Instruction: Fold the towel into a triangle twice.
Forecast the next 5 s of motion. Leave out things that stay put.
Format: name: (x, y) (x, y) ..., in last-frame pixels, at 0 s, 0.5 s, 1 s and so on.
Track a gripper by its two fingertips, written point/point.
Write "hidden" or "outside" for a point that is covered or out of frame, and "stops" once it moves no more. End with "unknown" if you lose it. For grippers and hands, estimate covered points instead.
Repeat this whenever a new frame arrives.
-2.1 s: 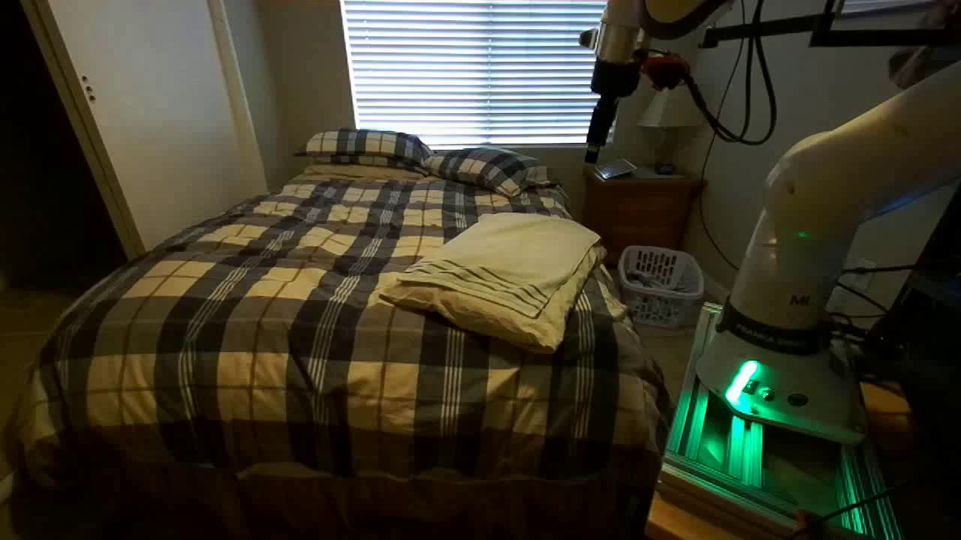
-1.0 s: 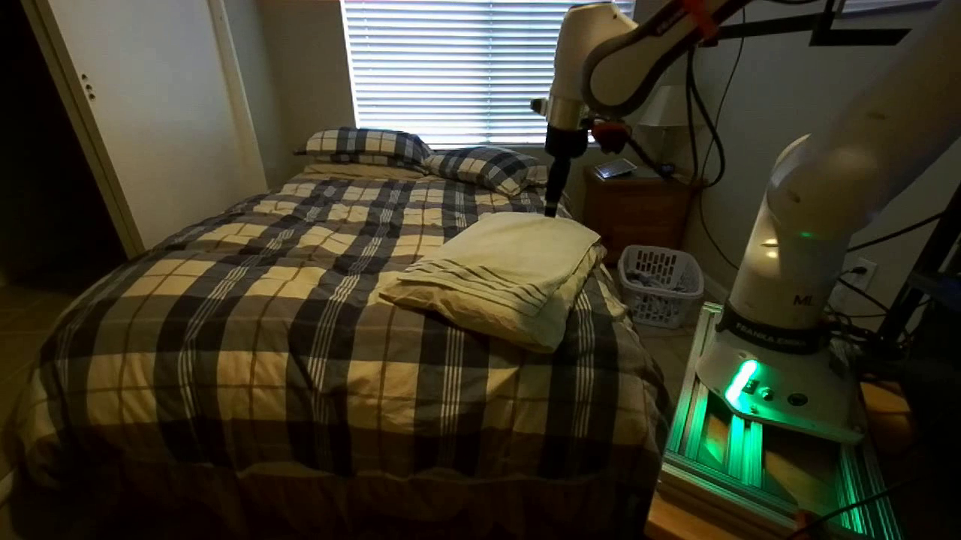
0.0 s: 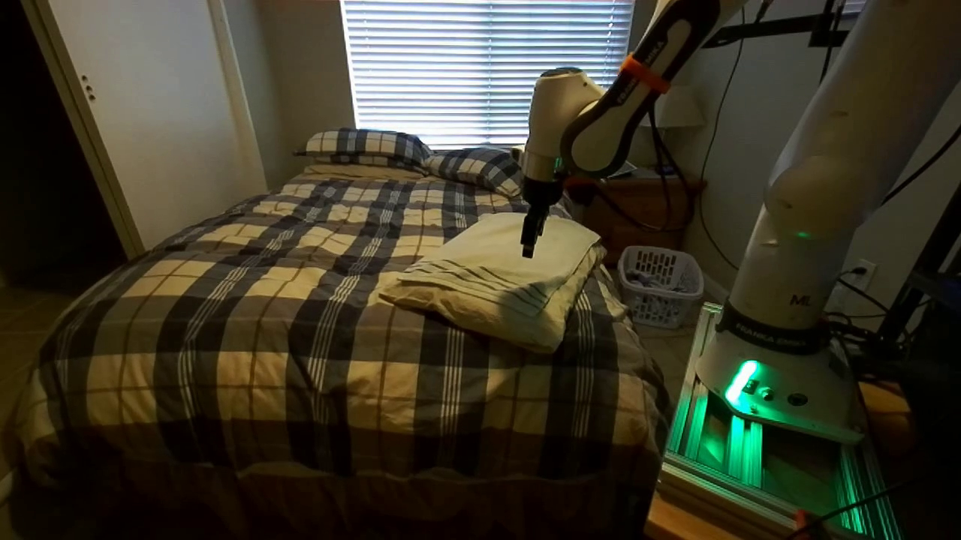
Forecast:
gripper: (536, 235)/(527, 256) (537, 250)/(528, 272) (547, 272)/(538, 296) (539, 278)/(530, 304) (536, 292)/(527, 317) (534, 297)/(527, 316) (531, 302)/(529, 309) (527, 292)/(526, 295) (526, 287)/(524, 292) (524, 281)/(521, 289) (524, 275)/(523, 276)

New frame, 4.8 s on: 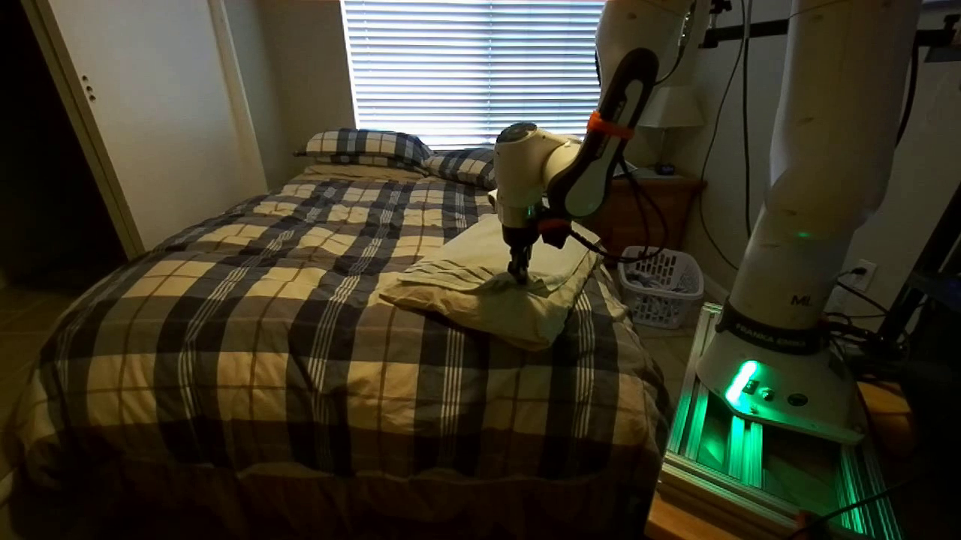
pale green towel: (505, 252) (506, 249) (506, 249) (507, 249) (511, 246) (518, 242) (520, 240) (521, 239) (522, 234) (525, 226) (526, 222)
gripper: (522, 280)/(521, 281) (531, 264)/(531, 265) (533, 264)/(532, 266) (532, 263)/(532, 265) (532, 241)/(531, 242) (541, 209)/(540, 210) (542, 202)/(541, 204) (542, 202)/(541, 204) (545, 195)/(544, 197) (547, 179)/(547, 181) (544, 175)/(544, 176)

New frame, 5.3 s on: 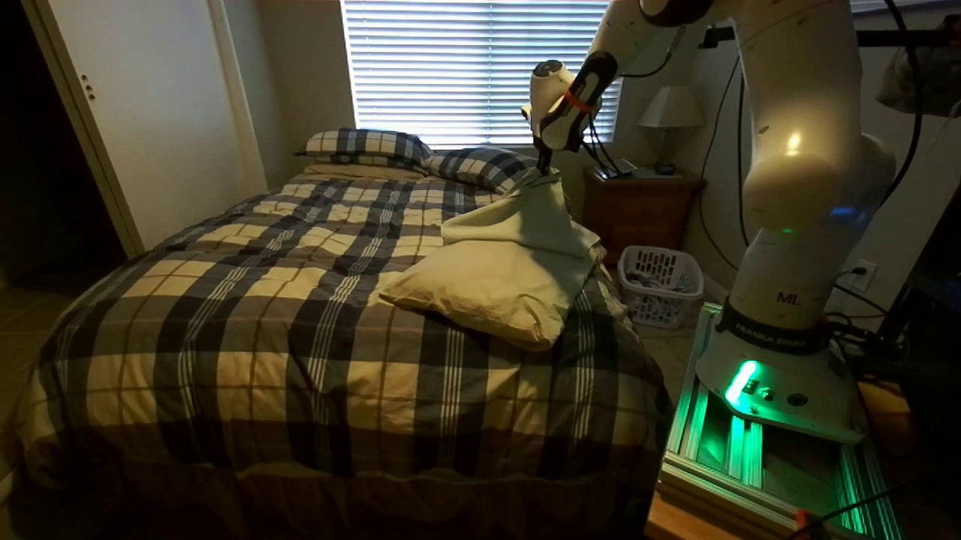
gripper: (545, 171)/(545, 173) (543, 170)/(543, 171) (544, 168)/(544, 169) (541, 163)/(541, 165) (535, 169)/(535, 170) (530, 170)/(530, 171) (522, 177)/(522, 178) (521, 180)/(521, 181) (517, 180)/(517, 185) (517, 171)/(514, 185) (529, 169)/(523, 184)

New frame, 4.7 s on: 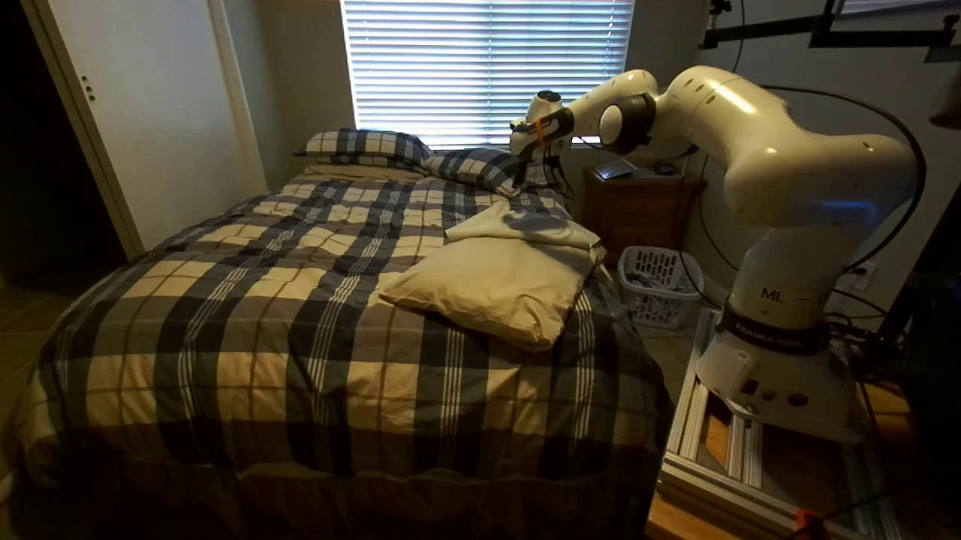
gripper: (519, 169)/(515, 186) (535, 168)/(528, 180) (551, 176)/(539, 183) (568, 199)/(553, 203) (596, 206)/(579, 210) (609, 212)/(592, 215) (608, 214)/(591, 216) (611, 226)/(595, 225) (609, 229)/(594, 227) (601, 234)/(587, 230) (600, 235)/(586, 231)

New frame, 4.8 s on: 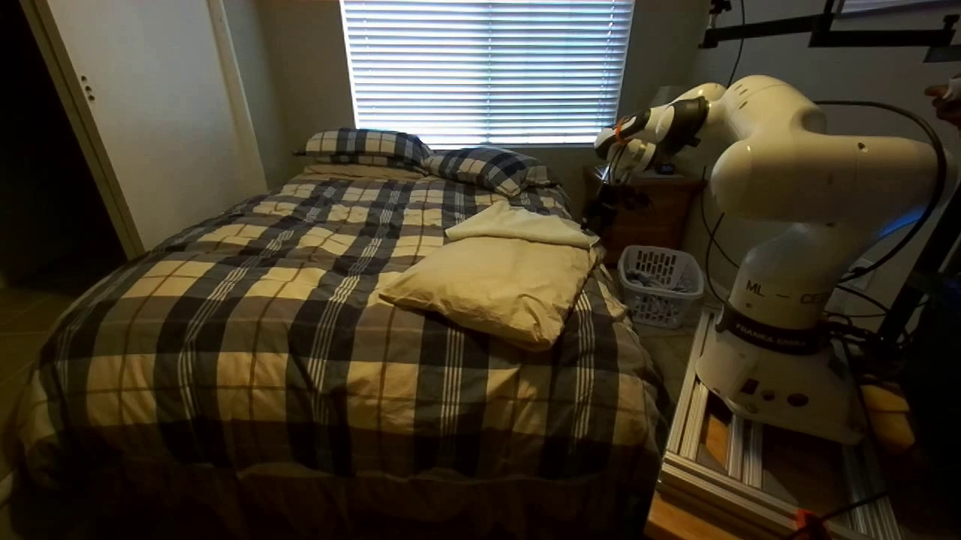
gripper: (600, 236)/(585, 231) (599, 234)/(589, 231) (601, 237)/(589, 234) (604, 237)/(589, 232) (597, 241)/(589, 238) (593, 236)/(592, 236) (589, 230)/(588, 229) (586, 218)/(586, 218) (581, 213)/(580, 213) (562, 208)/(562, 208) (541, 206)/(541, 207)

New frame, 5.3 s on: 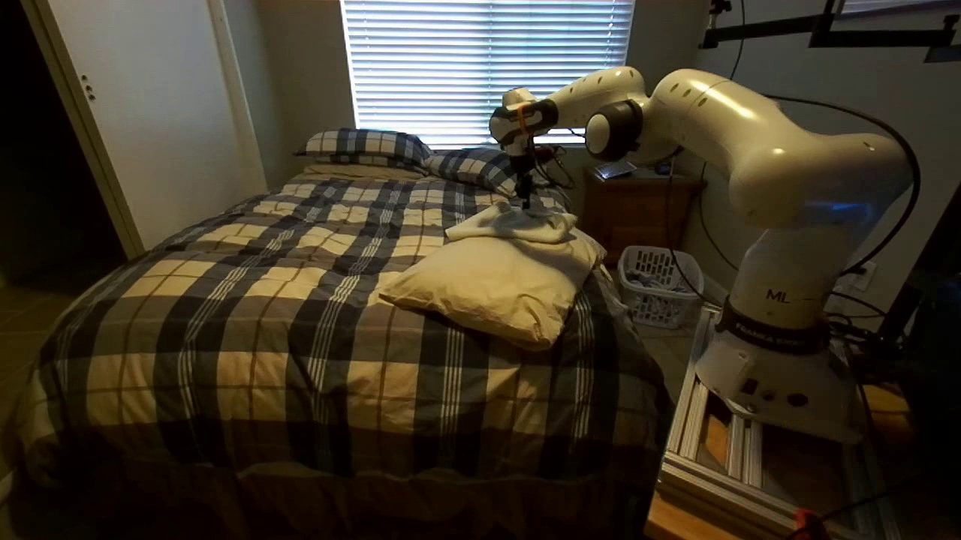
gripper: (529, 207)/(528, 207) (519, 207)/(518, 208) (530, 187)/(524, 193) (544, 189)/(537, 192) (537, 202)/(530, 203) (533, 203)/(526, 204) stops

